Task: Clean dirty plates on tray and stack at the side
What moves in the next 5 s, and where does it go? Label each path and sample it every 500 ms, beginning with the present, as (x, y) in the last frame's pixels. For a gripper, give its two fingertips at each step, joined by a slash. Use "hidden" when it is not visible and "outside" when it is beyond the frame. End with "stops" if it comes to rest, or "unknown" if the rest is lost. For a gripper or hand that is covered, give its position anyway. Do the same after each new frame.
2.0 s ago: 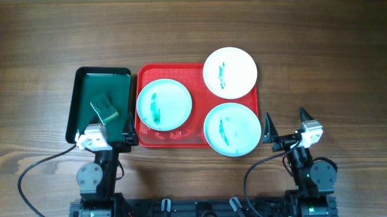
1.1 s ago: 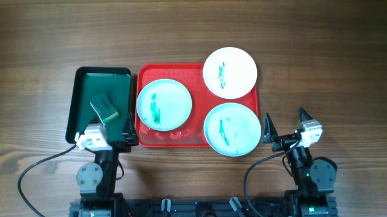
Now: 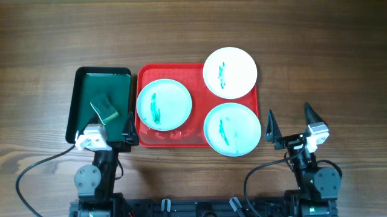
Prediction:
green sponge: (105, 108) (105, 108) (105, 108) (105, 108) (105, 108) (105, 108) (105, 108) (106, 112) (108, 112) (121, 95) (147, 101)
robot's left gripper: (98, 114)/(129, 112) (80, 96)/(117, 91) (90, 85)/(124, 76) (92, 85)/(124, 71) (84, 98)/(113, 82) (73, 103)/(99, 84) (90, 106)/(103, 94) (103, 109)/(109, 102) (105, 107)/(105, 107) (125, 87)/(125, 87) (148, 93)/(148, 93)
robot's right gripper: (270, 110)/(304, 103) (270, 94)/(305, 82) (255, 67)/(284, 61) (207, 72)/(224, 69) (188, 98)/(196, 96) (187, 100)/(189, 100) (189, 100)/(189, 100) (188, 99)/(189, 99) (188, 99)/(189, 99) (188, 99)/(188, 99) (185, 101)/(185, 101)

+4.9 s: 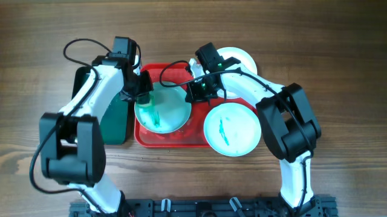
green sponge: (145, 101) (155, 100) (158, 106) (161, 104) (161, 104) (160, 105) (162, 89) (163, 90) (160, 99) (157, 99) (168, 101)
light green plate: (163, 107) (168, 107) (171, 95) (171, 92) (170, 94) (168, 95) (168, 94) (168, 95) (167, 97) (167, 101) (167, 102)
robot's left gripper: (147, 93)/(147, 92) (156, 93)/(156, 93) (161, 101)/(161, 101) (164, 97)/(164, 97) (171, 84)/(171, 84) (161, 100)/(161, 100) (161, 78)/(162, 78) (160, 81)/(160, 81) (167, 86)/(167, 86) (159, 95)/(159, 95) (164, 95)/(164, 95)
robot's right gripper: (187, 100)/(187, 100) (191, 96)/(191, 96) (195, 93)/(195, 93) (195, 93)/(195, 93) (193, 94)/(194, 94) (193, 94)/(193, 94) (193, 94)/(193, 94) (193, 94)/(193, 94) (193, 96)/(193, 96) stops

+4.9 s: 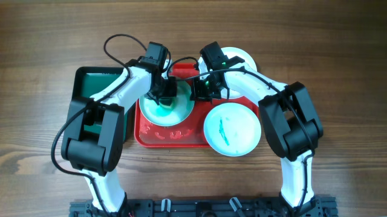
green sponge: (167, 101) (172, 102) (176, 104) (172, 107) (164, 110) (156, 114) (170, 102) (183, 100) (192, 102) (183, 97) (180, 101)
light green plate: (167, 101) (166, 104) (164, 106) (166, 107) (169, 106) (173, 105) (176, 101) stops
robot's left gripper: (170, 95)/(170, 95) (156, 91)/(156, 91) (187, 98)/(187, 98) (182, 112)/(182, 112) (167, 105)/(167, 105) (157, 111)/(157, 110) (193, 103)/(194, 103) (161, 94)/(161, 94) (199, 101)/(199, 101) (164, 90)/(164, 90) (195, 104)/(195, 104)
robot's right gripper: (192, 99)/(192, 99) (191, 99)/(191, 99) (191, 100)/(191, 100) (185, 108)/(186, 108) (189, 106)/(190, 106) (199, 99)/(199, 99) (203, 97)/(204, 97) stops

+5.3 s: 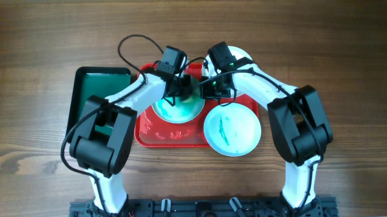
green sponge: (190, 89) (167, 106) (192, 109) (195, 96) (190, 90) (174, 103) (168, 101) (179, 90) (177, 95) (157, 91) (144, 84)
robot's left gripper: (185, 89)/(185, 89) (161, 105)/(161, 105) (196, 107)/(197, 107) (198, 91)/(198, 91) (191, 87)/(191, 87) (185, 110)/(185, 110) (151, 99)/(151, 99) (190, 88)/(190, 88) (176, 86)/(176, 86) (151, 84)/(151, 84) (140, 73)/(140, 73)

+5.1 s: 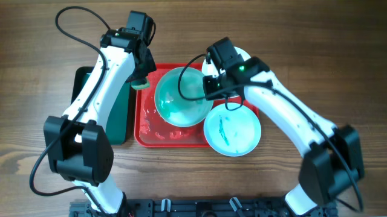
light green plate: (184, 96) (195, 98) (195, 94) (196, 90) (196, 86) (231, 86) (266, 87) (294, 88) stops
robot's right gripper: (211, 91)/(211, 91) (218, 90)/(218, 90) (211, 86)/(212, 85) (211, 82)/(211, 82) (210, 83)/(211, 83) (236, 79)/(236, 79) (318, 83)/(319, 83) (311, 98)/(324, 108) (291, 87)/(305, 95) (266, 114)/(280, 119) (258, 130)/(268, 133)

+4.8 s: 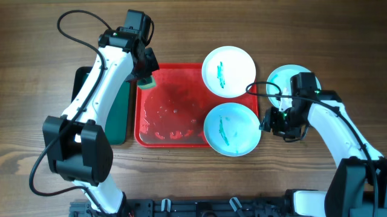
green sponge: (146, 82) (146, 82) (146, 82) (146, 82) (146, 82) (147, 82) (151, 88) (161, 105) (170, 113) (167, 116) (171, 106)
light blue plate: (232, 129) (232, 131) (231, 138) (187, 108) (175, 112) (175, 111) (173, 106) (171, 104) (172, 105) (171, 107) (170, 107)
robot's left gripper: (145, 72)/(145, 72) (145, 72)/(145, 72) (145, 72)/(145, 72) (145, 72)/(145, 72) (145, 72)/(145, 72) (145, 72)/(145, 72) (150, 76)/(150, 76) (163, 97)/(163, 97) (179, 105)/(179, 105) (160, 99)/(160, 99) (183, 102)/(183, 102)
robot's right gripper: (260, 128)/(273, 132) (254, 139)/(260, 140) (257, 142)/(258, 142) (207, 110)/(207, 110) (196, 109)/(205, 109) (198, 102)/(198, 102) (199, 107)/(199, 107) (198, 105)/(198, 105) stops

